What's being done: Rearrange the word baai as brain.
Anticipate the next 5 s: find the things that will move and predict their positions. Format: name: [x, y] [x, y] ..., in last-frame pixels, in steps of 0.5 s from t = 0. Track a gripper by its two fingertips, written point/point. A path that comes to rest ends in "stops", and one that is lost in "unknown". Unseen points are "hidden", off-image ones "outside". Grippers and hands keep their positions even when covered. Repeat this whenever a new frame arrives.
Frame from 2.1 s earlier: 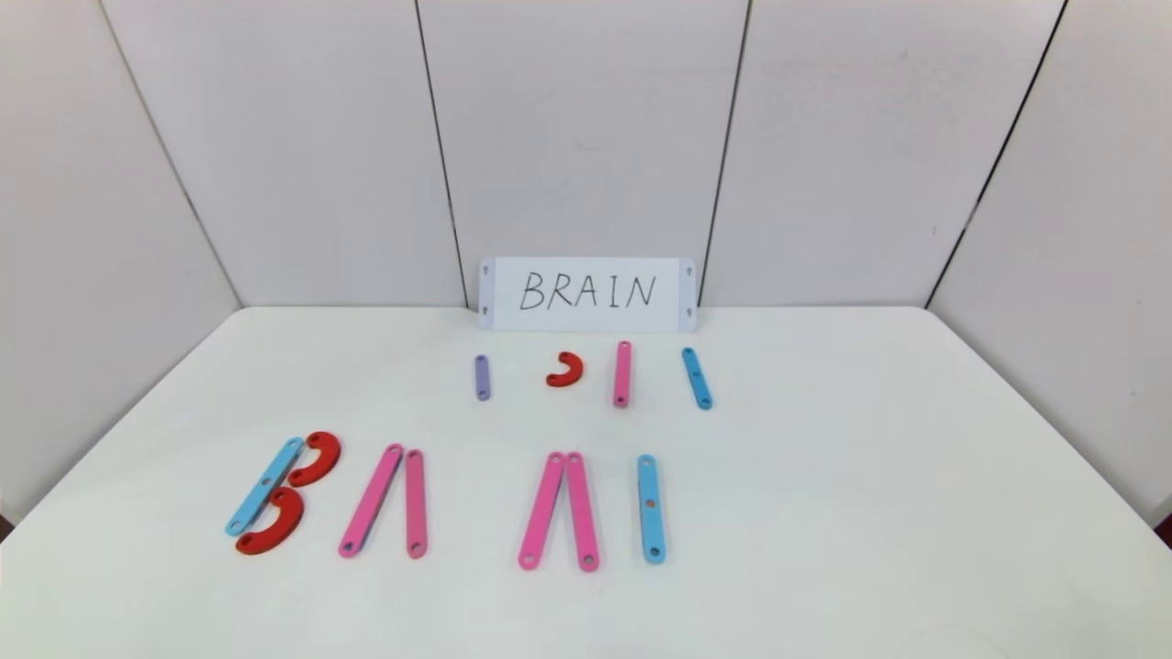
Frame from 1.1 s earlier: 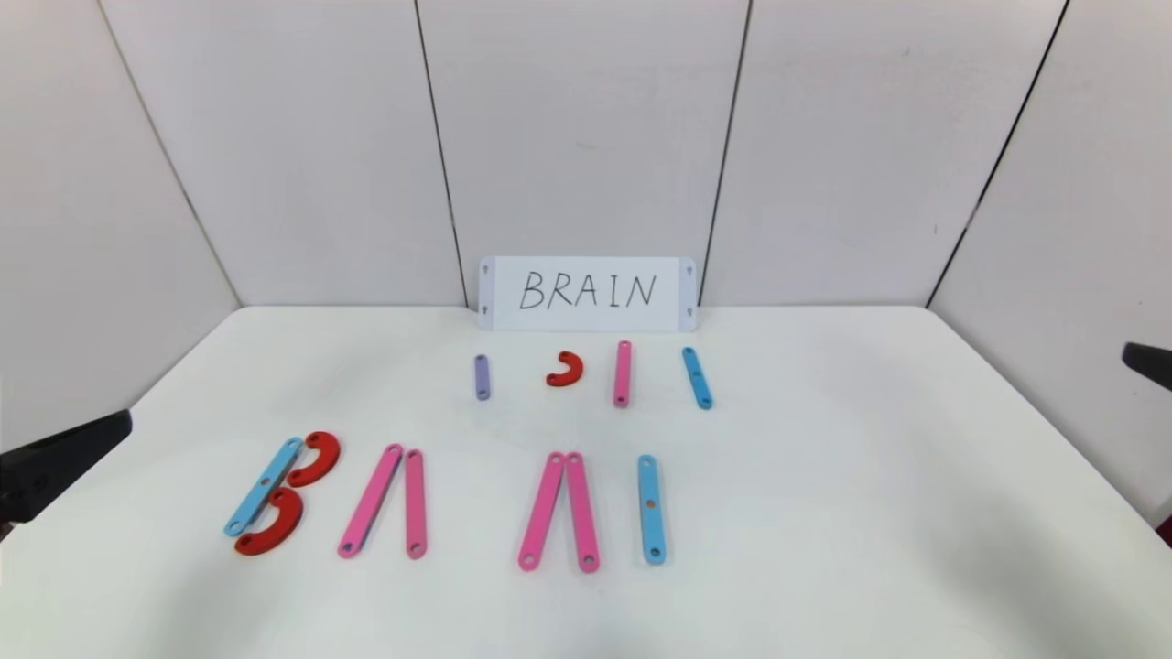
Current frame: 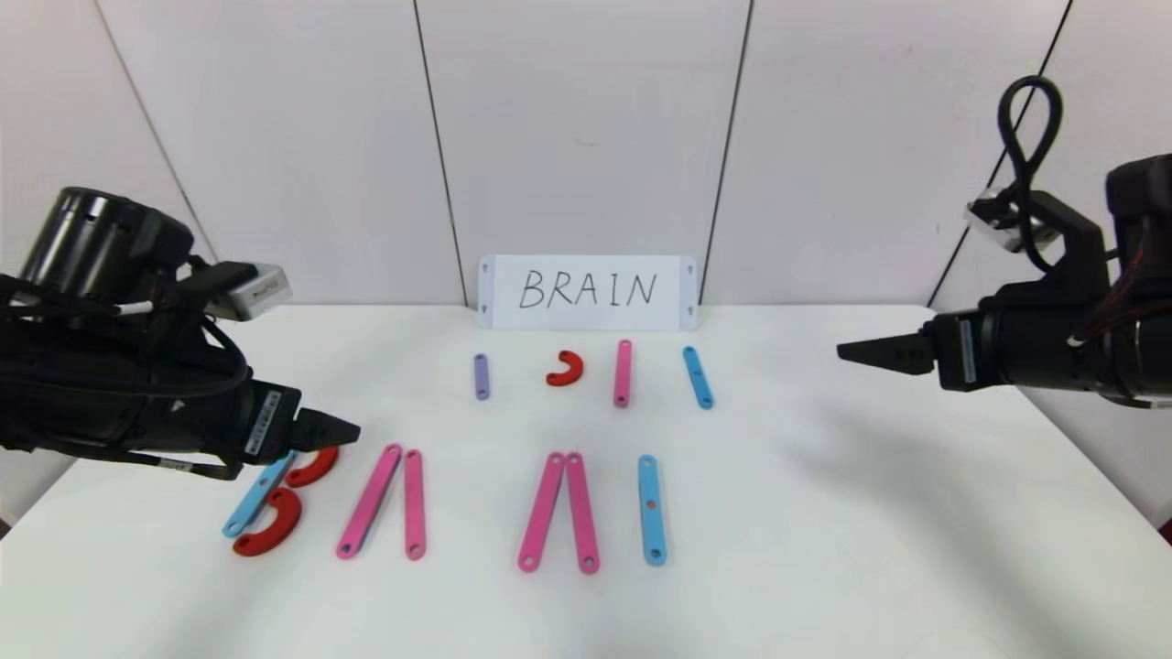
thick pink strip: [370, 500] [370, 500] [370, 500] [370, 500] [364, 501] [354, 498] [364, 458] [359, 372] [362, 372] [363, 381] [361, 383]
robot's left gripper: [257, 406]/[345, 427] [282, 461]/[365, 482] [297, 481]/[377, 503] [305, 480]/[383, 500] [325, 489]/[374, 502] [352, 496]/[364, 499] [360, 450]/[372, 452] [352, 367]/[364, 368] [359, 369]/[369, 370] [362, 378]/[375, 379] [342, 374]/[396, 379]
robot's right gripper: [862, 346]/[939, 335] [796, 372]/[867, 355] [775, 376]/[844, 357] [766, 365]/[834, 347] [765, 366]/[833, 347] [766, 362]/[835, 344] stops

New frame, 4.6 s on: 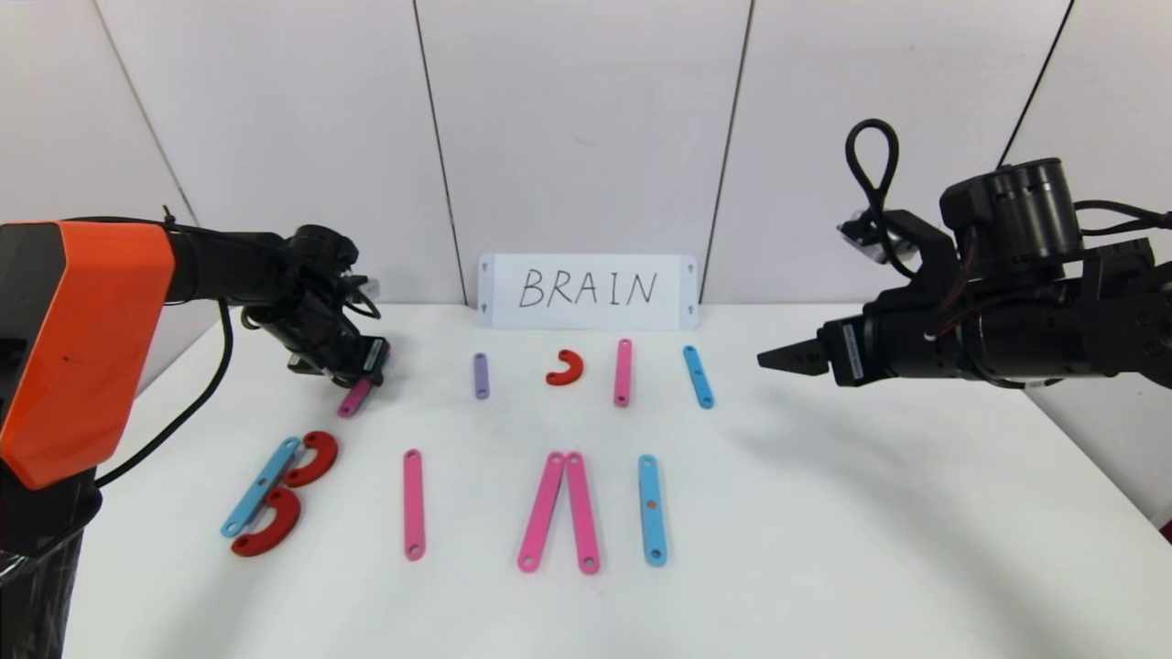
pink strip: [414, 503] [414, 503] [414, 503] [414, 503] [414, 503] [414, 503] [414, 503] [411, 504] [410, 500] [421, 464] [446, 412]
robot's left gripper: [359, 379]/[379, 380] [338, 374]/[398, 378] [334, 377]/[407, 373] [326, 432]/[417, 421] [337, 474]/[431, 463] [351, 492]/[443, 479] [353, 500]/[443, 487] [359, 502]/[441, 491] [391, 501]/[410, 498] [396, 486]/[408, 485] [442, 401]/[452, 402]
robot's right gripper: [771, 355]/[842, 339] [771, 356]/[841, 339] [779, 352]/[851, 337] [783, 353]/[855, 337] [784, 352]/[856, 337] [783, 353]/[855, 337] [783, 353]/[855, 337] [783, 354]/[855, 338] [782, 355]/[854, 339] [784, 354]/[856, 338] [795, 350]/[868, 334]

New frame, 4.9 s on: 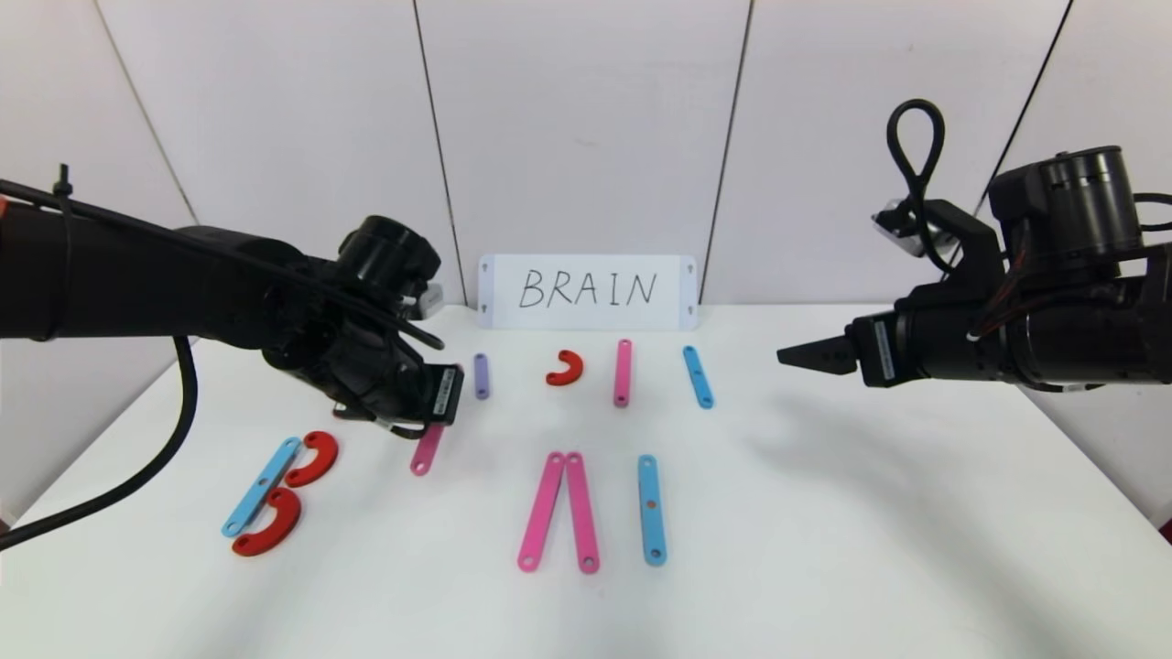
pink strip: [436, 423] [515, 350] [599, 361] [635, 365] [650, 386] [656, 393] [659, 406] stops
robot's left gripper: [432, 413]/[443, 414] [510, 345]/[519, 348] [594, 358]/[603, 359] [638, 361]/[647, 362] [645, 385]/[654, 387] [646, 389]/[661, 391] [625, 389]/[685, 397] [624, 379]/[693, 385] [589, 342]/[659, 344] [465, 318]/[535, 319] [361, 313]/[431, 316]
robot's right gripper: [793, 351]/[866, 335] [804, 334]/[880, 320] [811, 318]/[889, 309] [813, 319]/[892, 309] [820, 323]/[902, 313] [824, 326]/[907, 316] [826, 325]/[909, 315] [828, 324]/[911, 313] [829, 320]/[912, 310] [793, 299]/[866, 291] [767, 331]/[830, 323]

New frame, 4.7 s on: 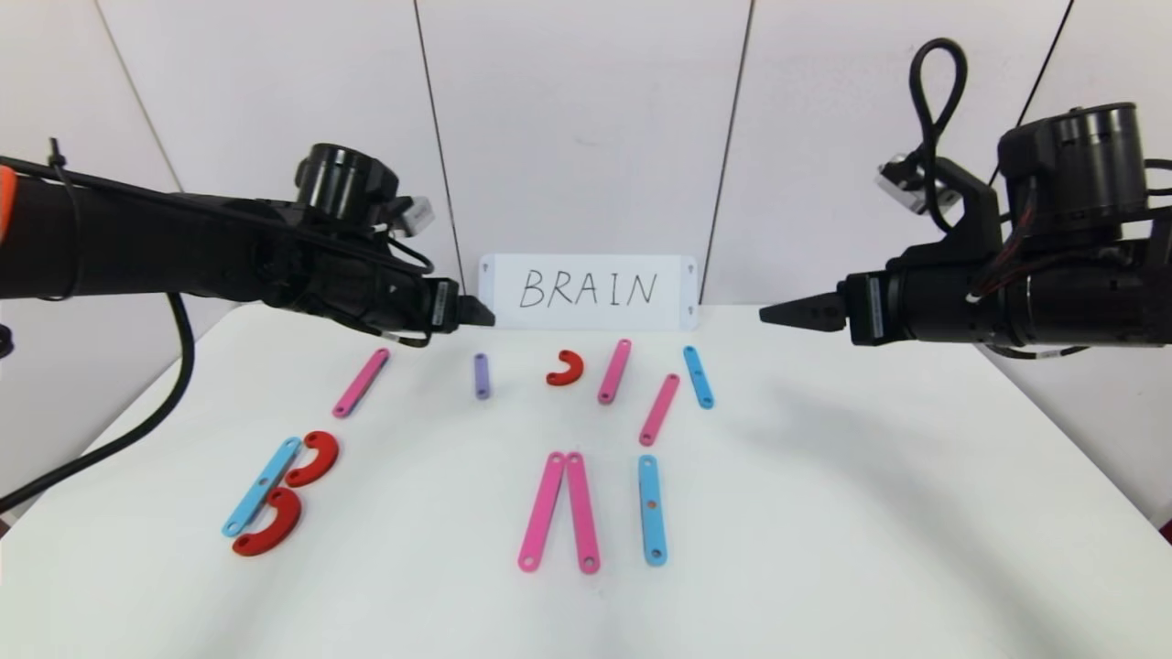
thick pink strip: [361, 383] [361, 383] [361, 383] [361, 383] [361, 383] [360, 383] [356, 383] [354, 386] [359, 437] [361, 477] [361, 496]
robot's left gripper: [417, 318]/[487, 320] [347, 319]/[417, 322] [328, 344]/[394, 345] [319, 378]/[384, 378] [321, 384]/[386, 384] [333, 385]/[376, 385] [351, 385]/[361, 385] [354, 382]/[364, 383] [354, 435]/[367, 435] [356, 485]/[369, 484] [353, 497]/[368, 498]
robot's right gripper: [776, 310]/[844, 302] [767, 332]/[830, 325] [770, 334]/[833, 327] [769, 335]/[832, 328] [769, 336]/[832, 329] [768, 337]/[832, 330] [769, 337]/[832, 330] [769, 337]/[832, 330] [768, 339]/[832, 332] stops

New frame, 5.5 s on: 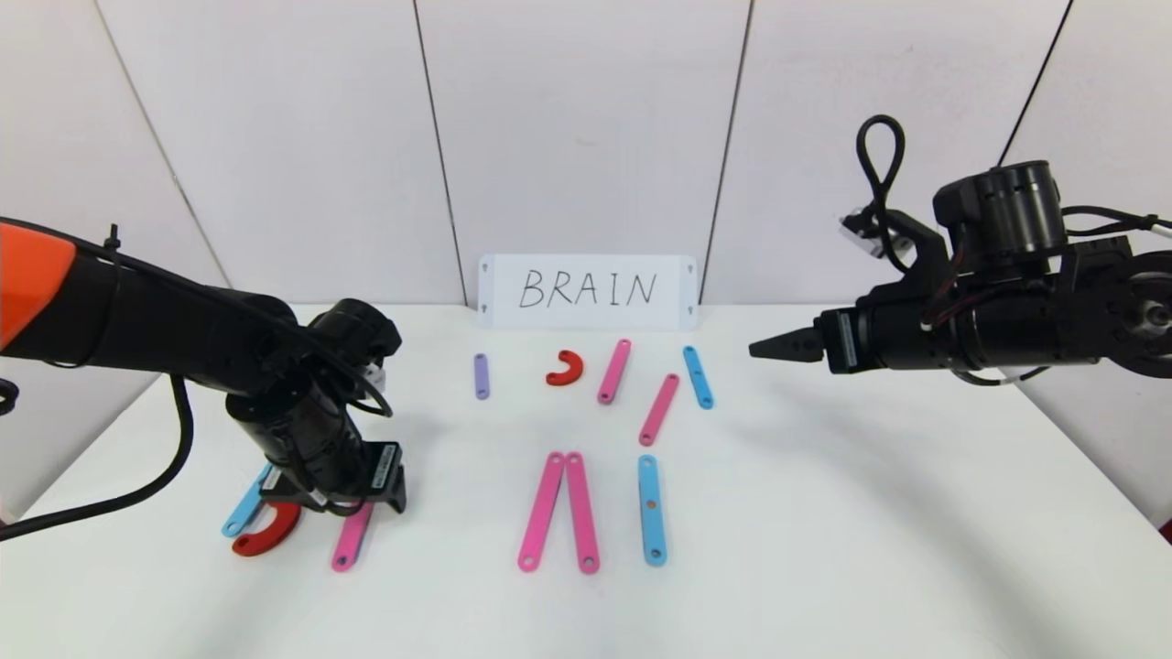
robot's left gripper: [326, 502]/[396, 503] [329, 492]/[418, 492] [356, 471]/[439, 467] [366, 462]/[447, 457] [381, 429]/[459, 422] [428, 348]/[499, 338] [478, 328]/[544, 331] [504, 330]/[566, 346] [524, 334]/[583, 355] [534, 347]/[594, 367] [539, 361]/[600, 379]
robot's right gripper: [763, 346]/[826, 338] [763, 346]/[826, 338] [763, 346]/[827, 339] [763, 348]/[826, 340] [763, 350]/[827, 342] [767, 346]/[830, 339] [772, 341]/[837, 334] [780, 332]/[846, 326] stops

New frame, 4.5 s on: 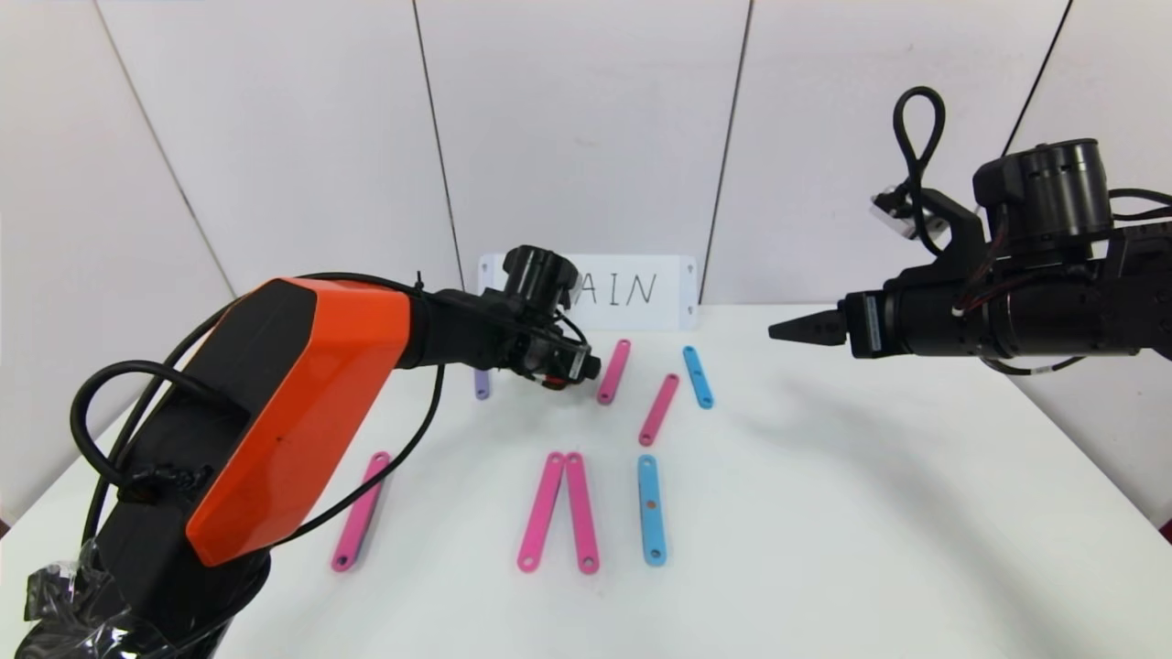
red curved piece: [566, 368] hidden hidden hidden hidden hidden hidden hidden [522, 360] [484, 394] [451, 432]
robot's left gripper: [534, 346]/[593, 366] [539, 361]/[600, 379] [540, 362]/[601, 381] [541, 363]/[602, 382] [555, 368]/[585, 378] [564, 375]/[573, 378] [559, 367]/[568, 370] [552, 347]/[562, 350] [522, 351]/[532, 354] [467, 388]/[479, 389] [440, 426]/[453, 427]

